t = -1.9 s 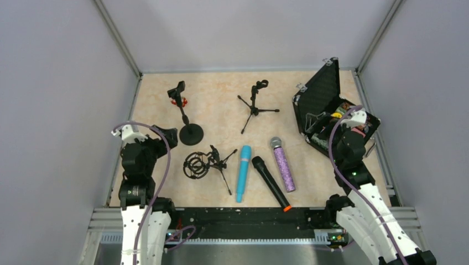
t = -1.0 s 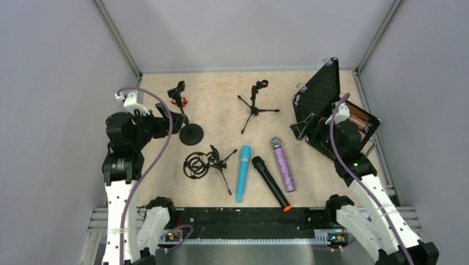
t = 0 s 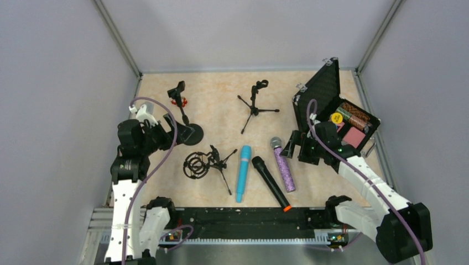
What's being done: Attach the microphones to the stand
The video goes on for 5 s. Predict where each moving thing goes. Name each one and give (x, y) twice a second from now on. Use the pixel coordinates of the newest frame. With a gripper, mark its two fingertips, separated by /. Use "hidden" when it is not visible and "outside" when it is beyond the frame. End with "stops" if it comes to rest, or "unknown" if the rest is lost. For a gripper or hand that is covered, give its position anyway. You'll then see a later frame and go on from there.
black tripod stand with ring shock mount: (210, 167) (210, 167) (210, 167) (210, 167) (210, 167) (210, 167) (208, 160) (206, 149) (212, 145) (215, 142) (218, 140)
robot's left gripper: (177, 135)/(192, 129) (179, 140)/(192, 131) (182, 140)/(196, 133) (190, 157)/(201, 148) (196, 164)/(204, 154) (201, 165)/(206, 157) (201, 159)/(204, 151) (195, 145)/(197, 138) (198, 141)/(201, 133) (208, 138)/(213, 129) (206, 139)/(213, 127)
robot's right gripper: (280, 154)/(298, 159) (277, 158)/(296, 157) (264, 148)/(281, 144) (243, 150)/(257, 143) (225, 153)/(236, 147) (220, 153)/(231, 147) (224, 151)/(238, 145) (228, 145)/(244, 138) (230, 145)/(247, 138) (233, 145)/(250, 138) (235, 144)/(252, 137)

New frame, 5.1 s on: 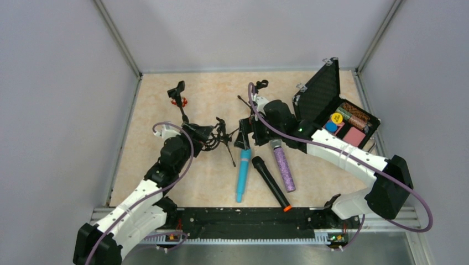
robot's left gripper: (204, 140)/(212, 127) (197, 139)/(206, 126) (178, 146)/(187, 131) (166, 153)/(183, 140) (171, 154)/(192, 149) (173, 145)/(195, 146) (165, 144)/(187, 147) (157, 143)/(181, 145) stops
robot's right gripper: (235, 144)/(252, 137) (236, 143)/(253, 136) (239, 144)/(256, 137) (241, 143)/(259, 137) (250, 144)/(268, 138) (258, 145)/(277, 139) (269, 150)/(290, 145) (275, 158)/(295, 155) (276, 162)/(295, 159) (275, 167)/(293, 162) (274, 161)/(288, 157)

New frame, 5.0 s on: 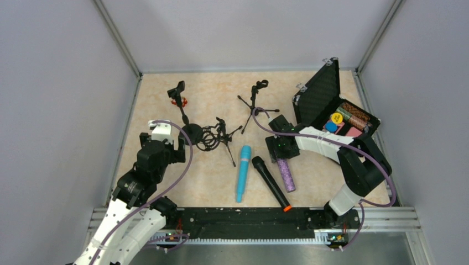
purple glitter microphone: (283, 164) (284, 164) (285, 150) (286, 134) (290, 128) (294, 131) (299, 133) (308, 137) stops
black microphone with orange end: (271, 183) (271, 183) (271, 183) (271, 183) (271, 183) (271, 183) (271, 183) (271, 183) (279, 176) (287, 171) (293, 167)
robot's left gripper: (158, 143)/(182, 145) (158, 143)/(182, 145) (158, 143)/(182, 145) (165, 139)/(189, 142) (198, 137)/(217, 142) (225, 140)/(241, 151) (254, 159)/(268, 175) (258, 183)/(271, 199) (266, 180)/(280, 197) (270, 167)/(287, 181) (265, 157)/(283, 171)
robot's right gripper: (274, 161)/(288, 157) (277, 160)/(285, 158) (273, 149)/(281, 147) (274, 123)/(283, 121) (282, 121)/(291, 119) (286, 122)/(294, 120) (294, 125)/(303, 125) (302, 129)/(311, 130) (304, 130)/(313, 130) stops

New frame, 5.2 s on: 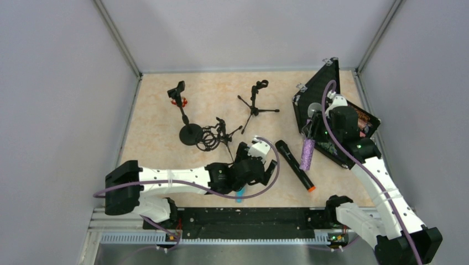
purple glitter microphone: (310, 136) (309, 138) (307, 140) (308, 140) (310, 140) (311, 140) (310, 139) (307, 138) (303, 138) (301, 138) (299, 137)
black microphone with orange end: (295, 165) (295, 165) (295, 165) (307, 161) (320, 156) stops
blue microphone: (243, 173) (251, 175) (260, 177) (274, 176) (284, 173) (281, 164) stops
robot's left gripper: (250, 157)/(270, 169) (239, 176)/(259, 185) (249, 182)/(268, 192) (266, 180)/(281, 189) (278, 171)/(285, 173) (272, 162)/(290, 168) (274, 149)/(292, 155) (267, 137)/(282, 139) (246, 117)/(262, 118) (205, 107)/(227, 108) (177, 117)/(201, 118)
robot's right gripper: (305, 129)/(313, 129) (301, 133)/(310, 134) (301, 133)/(310, 134) (302, 133)/(311, 133) (305, 132)/(314, 133) (305, 132)/(314, 133) (305, 132)/(313, 133) (302, 130)/(310, 130) (297, 131)/(304, 132) (294, 130)/(302, 130) (292, 130)/(300, 131)

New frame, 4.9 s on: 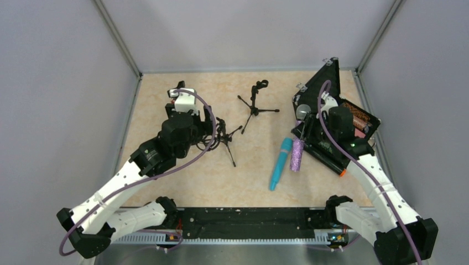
black tripod stand with ring shock mount: (218, 140) (218, 140) (218, 140) (219, 140) (221, 141) stops
robot's left gripper: (187, 114)/(211, 115) (170, 122)/(193, 122) (184, 133)/(203, 132) (195, 139)/(210, 138) (204, 140)/(216, 140) (214, 141)/(223, 140) (224, 141)/(232, 142) (220, 140)/(234, 142) (205, 137)/(224, 139) (190, 133)/(211, 135) (182, 141)/(203, 141)

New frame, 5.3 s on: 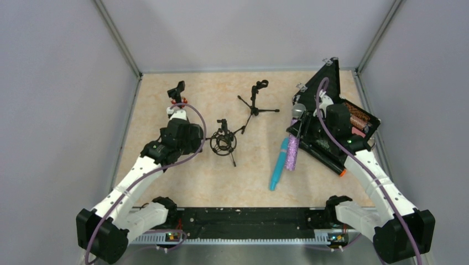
purple glitter microphone: (295, 136) (288, 134) (275, 125) (254, 119) (231, 117) (223, 121) (221, 126) (221, 128) stops
robot's left gripper: (176, 146)/(198, 144) (172, 146)/(193, 141) (171, 137)/(192, 136) (175, 136)/(196, 136) (178, 136)/(198, 137) stops
robot's right gripper: (288, 129)/(295, 130) (280, 126)/(286, 127) (264, 116)/(270, 114) (244, 107)/(250, 101) (222, 119)/(224, 108) (214, 130)/(214, 117) (213, 135)/(213, 123) stops

